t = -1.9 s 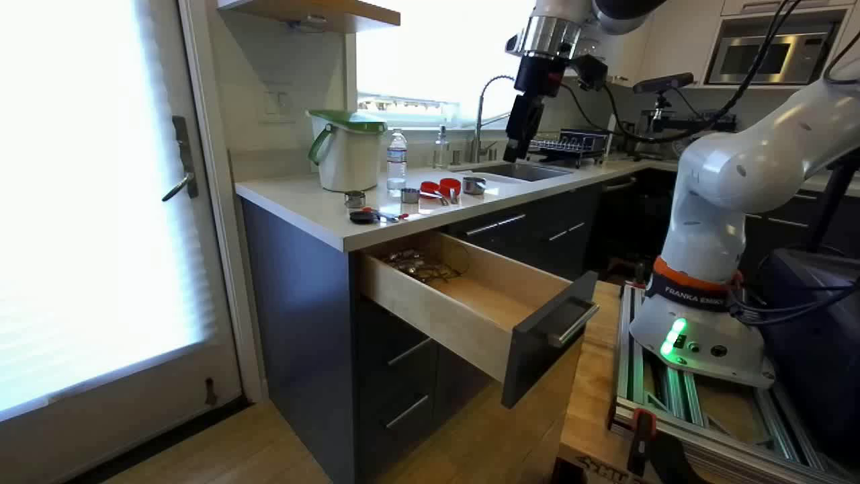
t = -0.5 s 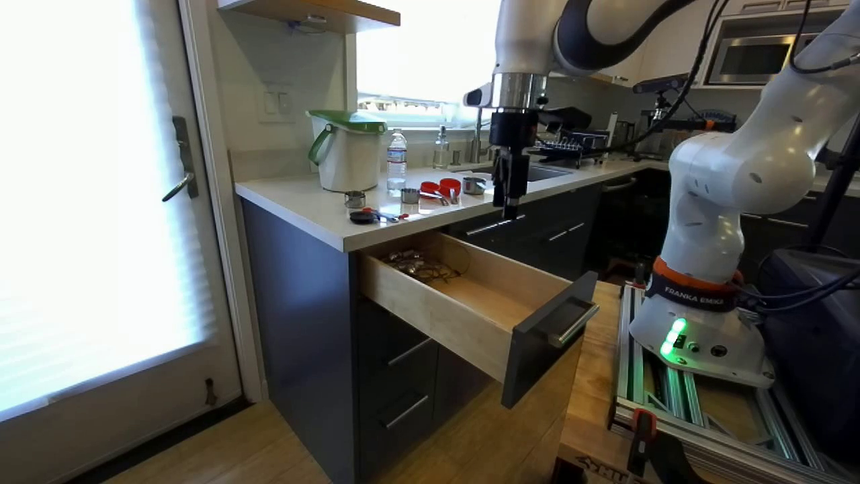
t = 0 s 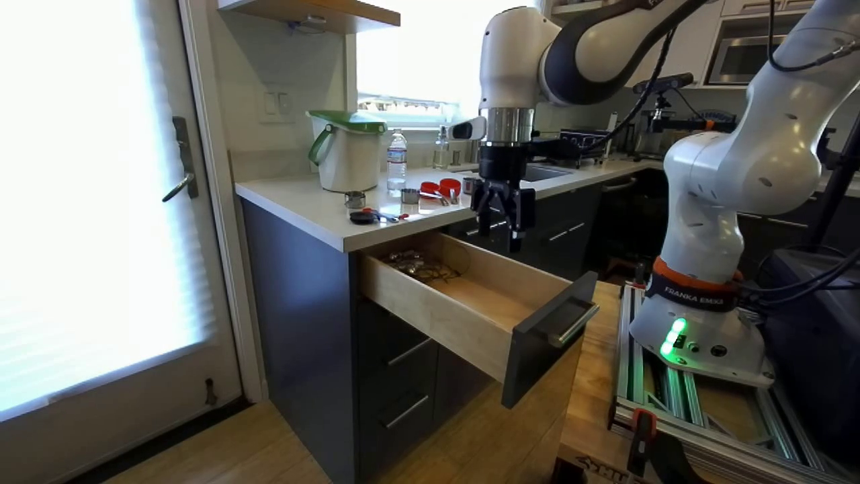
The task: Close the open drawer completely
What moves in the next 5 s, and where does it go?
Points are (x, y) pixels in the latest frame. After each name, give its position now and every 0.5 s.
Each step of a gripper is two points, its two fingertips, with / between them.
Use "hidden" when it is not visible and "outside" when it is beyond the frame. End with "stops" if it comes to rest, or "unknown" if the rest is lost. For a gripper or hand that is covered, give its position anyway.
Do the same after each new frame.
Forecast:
wooden drawer with dark grey front: (484, 307) (484, 307) (484, 307) (484, 307) (484, 307) (484, 307) (484, 306) (480, 304) (465, 297) (445, 287) (427, 278)
gripper: (484, 237)/(512, 251) (485, 248)/(520, 259) (486, 254)/(527, 263) (511, 292)/(543, 292) (547, 314)/(548, 313) (562, 321)/(563, 321) (554, 323)/(555, 323) (542, 325)/(543, 325) (515, 319)/(515, 319) (476, 301)/(476, 301) (454, 281)/(454, 281)

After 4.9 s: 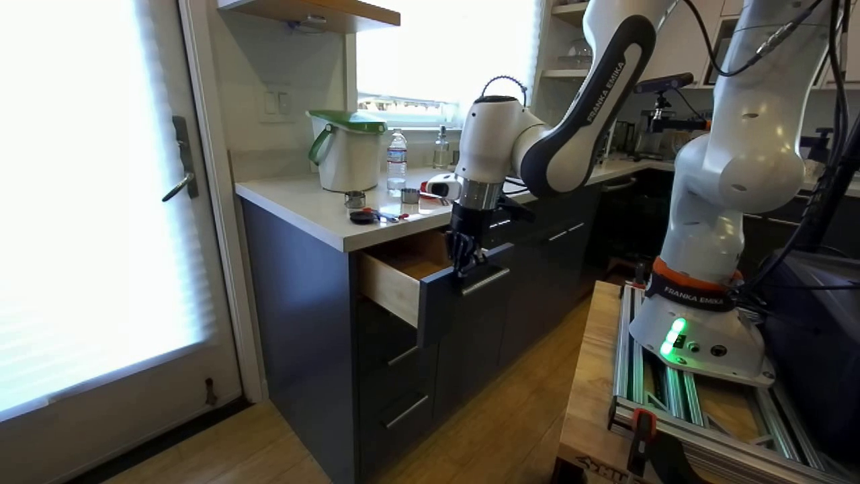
wooden drawer with dark grey front: (429, 278) (419, 273) (415, 272) (415, 271) (413, 270) (407, 268) (401, 266) (396, 263) stops
gripper: (457, 284)/(457, 284) (445, 262)/(445, 263) (446, 270)/(446, 270) (441, 265)/(441, 265) (434, 259)/(434, 259) (423, 254)/(423, 255) (410, 251)/(410, 251) (402, 252)/(402, 252) (401, 249)/(401, 249) (405, 244)/(405, 245) (417, 247)/(417, 248)

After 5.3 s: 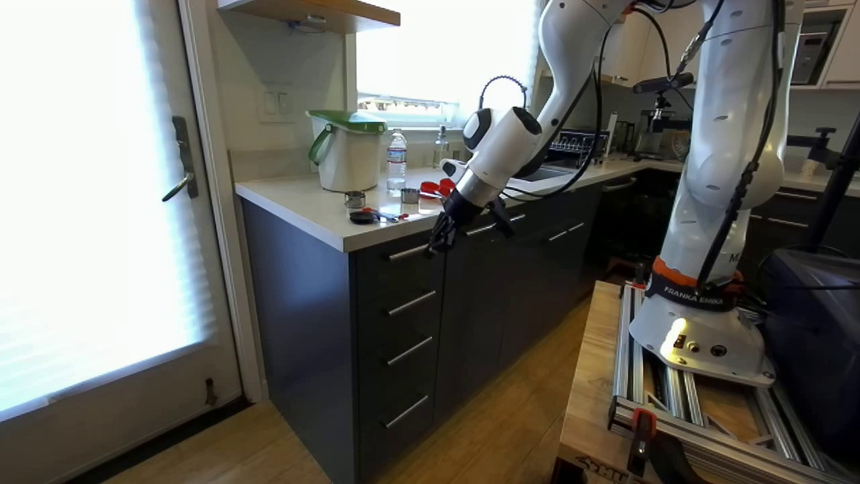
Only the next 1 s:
gripper: (426, 256)/(426, 257) (442, 259)/(445, 272) (454, 243)/(458, 264)

